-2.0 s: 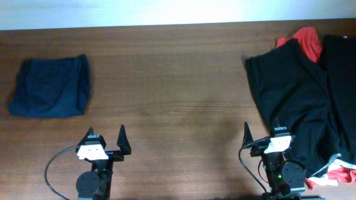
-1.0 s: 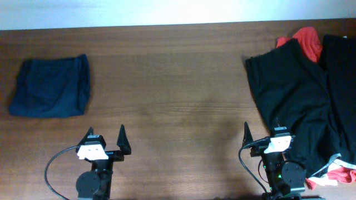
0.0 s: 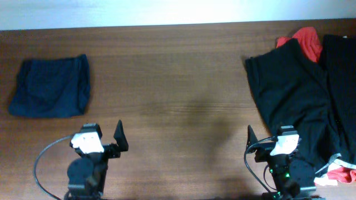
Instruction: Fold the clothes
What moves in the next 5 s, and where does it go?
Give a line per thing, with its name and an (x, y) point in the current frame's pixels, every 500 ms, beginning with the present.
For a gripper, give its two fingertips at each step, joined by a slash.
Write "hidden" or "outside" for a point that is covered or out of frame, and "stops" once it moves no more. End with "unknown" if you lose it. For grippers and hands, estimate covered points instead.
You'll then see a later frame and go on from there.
black shorts: (298, 103) (298, 103) (298, 103) (295, 101) (290, 98) (289, 97) (291, 79) (283, 88) (259, 95) (238, 97) (228, 96)
robot's left gripper: (89, 125)/(120, 122) (99, 112)/(128, 110) (99, 108)/(128, 106) (99, 106)/(128, 104) (102, 109)/(130, 106) (102, 109)/(130, 107) (102, 109)/(130, 107) (102, 110)/(130, 107) (102, 109)/(130, 106) (135, 101)/(156, 102) (148, 99)/(148, 99)
robot's right gripper: (249, 127)/(279, 124) (242, 87)/(266, 84) (244, 74)/(259, 74) (247, 28)/(248, 28) (251, 101)/(279, 106) (250, 132)/(267, 136) (271, 119)/(272, 119) (221, 87)/(222, 87) (160, 104)/(182, 96) (226, 94)/(254, 96) (228, 96)/(257, 97)

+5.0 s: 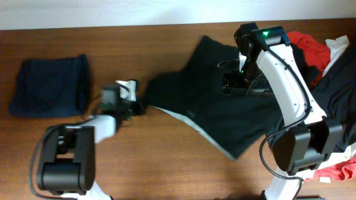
black shorts: (228, 96) (198, 88) (191, 88) (158, 105) (156, 107) (156, 107) (170, 104) (170, 104) (172, 104) stops
robot's left gripper: (148, 99)/(148, 99) (128, 119)/(149, 108) (182, 148)/(189, 145) (97, 142)/(97, 142) (98, 145)/(98, 145) (98, 145)/(98, 145) (99, 144)/(99, 144) (97, 140)/(97, 140) (104, 139)/(104, 139) (109, 148)/(109, 148) (102, 157)/(115, 149)
robot's right gripper: (228, 96)/(257, 97) (228, 95)/(257, 96) (228, 95)/(257, 96) (225, 97)/(253, 102) (198, 80)/(219, 75) (174, 75)/(184, 69) (217, 60)/(237, 59) (241, 81)/(266, 95) (217, 148)/(238, 166) (219, 165)/(225, 171) (228, 166)/(228, 167)

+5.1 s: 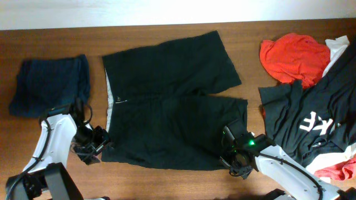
black shorts: (173, 103) (173, 103) (172, 98) (170, 94) (170, 92) (172, 90) (172, 90) (173, 94) (160, 105) (160, 112) (176, 116)
robot's left gripper: (101, 161)/(114, 149) (119, 161)/(119, 161) (100, 149)/(100, 149) (91, 116)/(91, 116) (110, 75)/(110, 75) (98, 98)/(116, 84) (100, 114)/(118, 100) (113, 115)/(113, 115) (105, 101)/(105, 101) (107, 101)/(107, 101) (162, 105)/(162, 105)
robot's right gripper: (228, 166)/(228, 166) (228, 166)/(228, 166) (244, 143)/(244, 143) (224, 78)/(225, 78) (225, 52)/(225, 52) (226, 60)/(249, 65) (223, 90)/(247, 94) (206, 99)/(213, 100) (145, 140)/(147, 139) (202, 111)/(207, 111) (213, 125)/(217, 124)

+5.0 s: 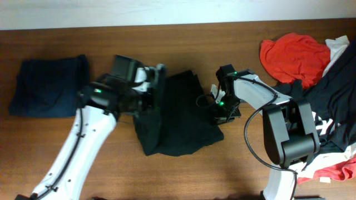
black shorts: (175, 116) (183, 117) (189, 118) (202, 125) (192, 117) (154, 93) (116, 69) (65, 63) (45, 62) (39, 75) (41, 82)
folded navy garment: (51, 87) (51, 87) (51, 87) (51, 87) (51, 87) (51, 87) (51, 87) (51, 87) (46, 88) (44, 88) (45, 91)
robot's left gripper: (157, 104)/(157, 104) (185, 101)/(197, 101) (153, 58)/(168, 55) (151, 116)/(160, 113) (154, 104)/(175, 99) (192, 118)/(199, 117) (132, 65)/(132, 65) (33, 59)/(33, 59) (23, 49)/(24, 49) outside/(7, 73) (37, 57)/(63, 49)
robot's right gripper: (213, 125)/(217, 124) (217, 129)/(218, 129) (218, 95)/(226, 96) (212, 140)/(219, 139) (234, 102)/(242, 102) (241, 92)/(251, 93) (251, 93)/(261, 94) stops

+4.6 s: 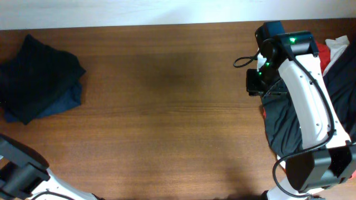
black shorts: (38, 79) (42, 83) (46, 87) stops
folded navy garment: (44, 88) (46, 92) (48, 96) stops
robot's left gripper: outside/(7, 71) (51, 74)/(75, 65) (67, 106)/(90, 94) (108, 70)/(136, 69) (112, 101)/(142, 102) (97, 131)/(130, 133) (97, 136)/(129, 138) stops
robot's right gripper: (252, 95)/(262, 96) (252, 97)/(263, 97) (252, 96)/(265, 97) (257, 91)/(282, 98) (251, 135)/(275, 141) (260, 131)/(289, 135) (259, 119)/(289, 122) (257, 121)/(289, 118) (252, 118)/(283, 114) (251, 122)/(280, 119) (251, 122)/(280, 119)

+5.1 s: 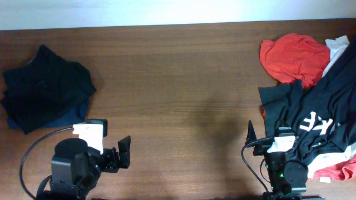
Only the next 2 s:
robot's left gripper: (97, 137)/(129, 138) (90, 133)/(121, 131) (96, 126)/(126, 128) stops

